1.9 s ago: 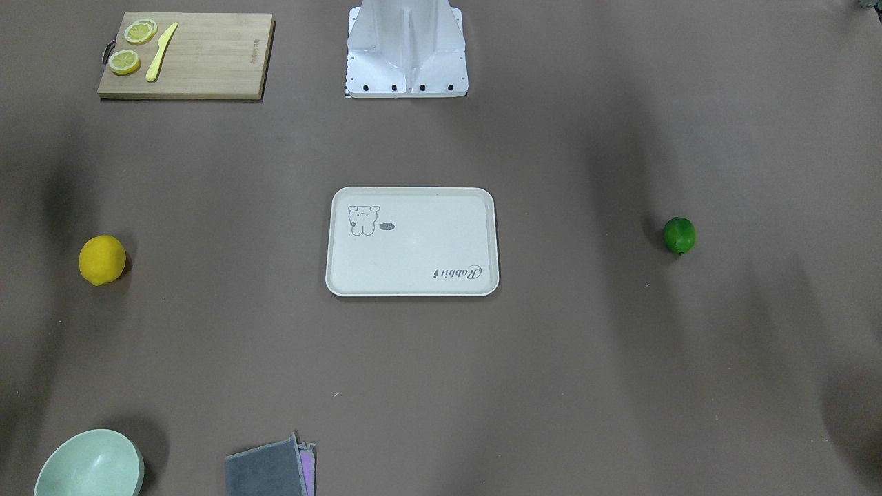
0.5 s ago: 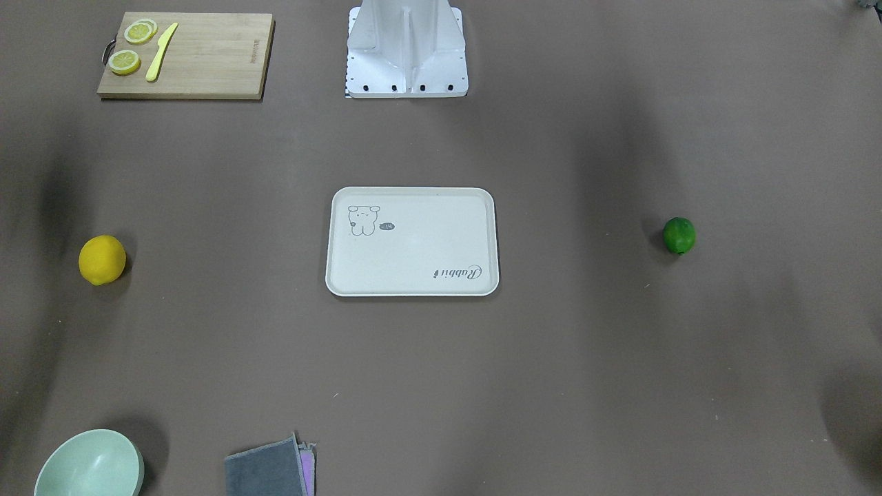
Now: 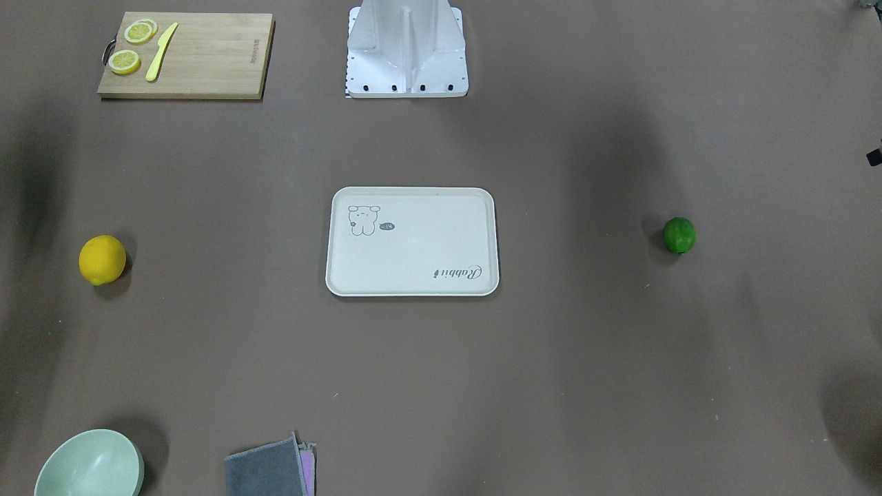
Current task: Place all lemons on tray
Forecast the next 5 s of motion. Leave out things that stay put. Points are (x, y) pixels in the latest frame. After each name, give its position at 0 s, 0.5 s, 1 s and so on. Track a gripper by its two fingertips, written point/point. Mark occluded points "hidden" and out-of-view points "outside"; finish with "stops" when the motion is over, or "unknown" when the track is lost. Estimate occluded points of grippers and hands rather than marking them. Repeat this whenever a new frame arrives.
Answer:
yellow lemon: (102, 259) (102, 259) (102, 259) (102, 259) (102, 259) (102, 259) (102, 259) (102, 259) (104, 260) (147, 255) (212, 246)
robot's left gripper: outside/(869, 161) (809, 180)/(766, 184) (740, 217)/(697, 220) (729, 238)/(686, 240) (716, 244)/(675, 246) (702, 240)/(664, 242) (697, 236)/(669, 238) (688, 235)/(667, 237) (682, 230)/(663, 231) (699, 226)/(677, 226) (687, 231)/(662, 233)
robot's right gripper: outside outside outside outside (79, 280)/(25, 281) (106, 273)/(53, 277) (120, 269)/(68, 274) (132, 263)/(81, 268) (133, 258)/(85, 261) (134, 253)/(98, 254) (200, 243)/(161, 247)

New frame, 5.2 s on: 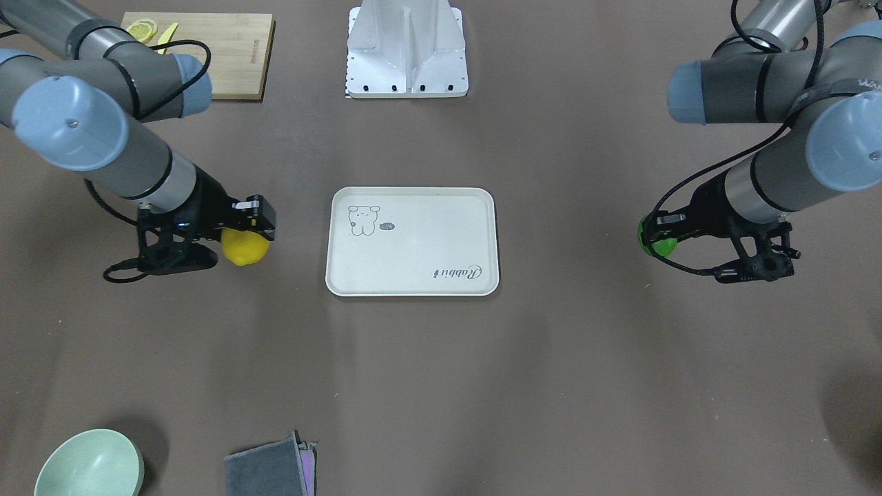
yellow lemon: (244, 241) (331, 226) (349, 228) (360, 232) (369, 236) stops
green lime: (657, 236) (633, 237) (589, 237) (543, 237) (503, 237) (484, 236) (466, 236) (458, 236) stops
robot's left gripper: (671, 237)/(645, 239) (644, 236)/(617, 239) (602, 233)/(575, 236) (557, 234)/(531, 238) (508, 233)/(482, 239) (481, 232)/(457, 237) (473, 231)/(449, 236) (484, 230)/(440, 240) (513, 243)/(464, 252) (598, 255)/(545, 262) (750, 272)/(695, 275)
robot's right gripper: (268, 235)/(230, 241) (355, 221)/(321, 228) (387, 220)/(355, 226) (390, 221)/(345, 229) (298, 241)/(248, 245) (129, 249)/(73, 254) outside outside outside outside outside

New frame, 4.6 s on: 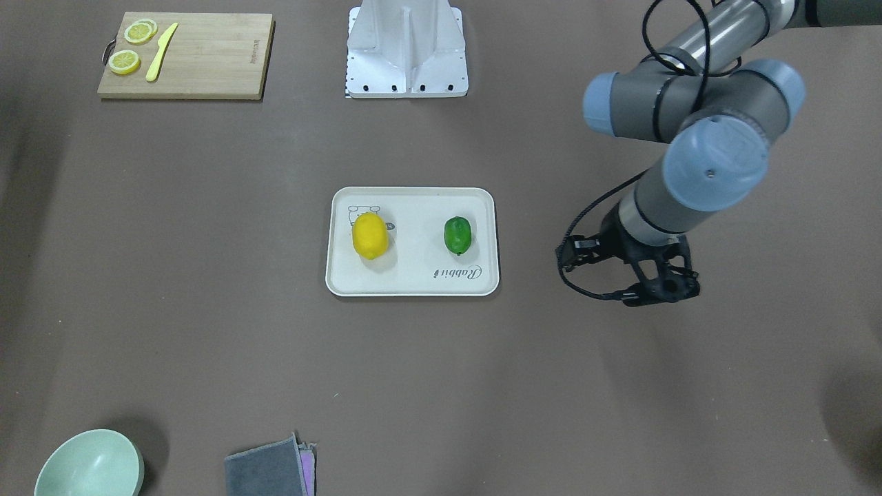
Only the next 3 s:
robot's left gripper: (620, 258)/(567, 265) (772, 271)/(717, 274) (867, 270)/(813, 271) outside/(841, 255) outside/(877, 225) outside/(877, 177) outside

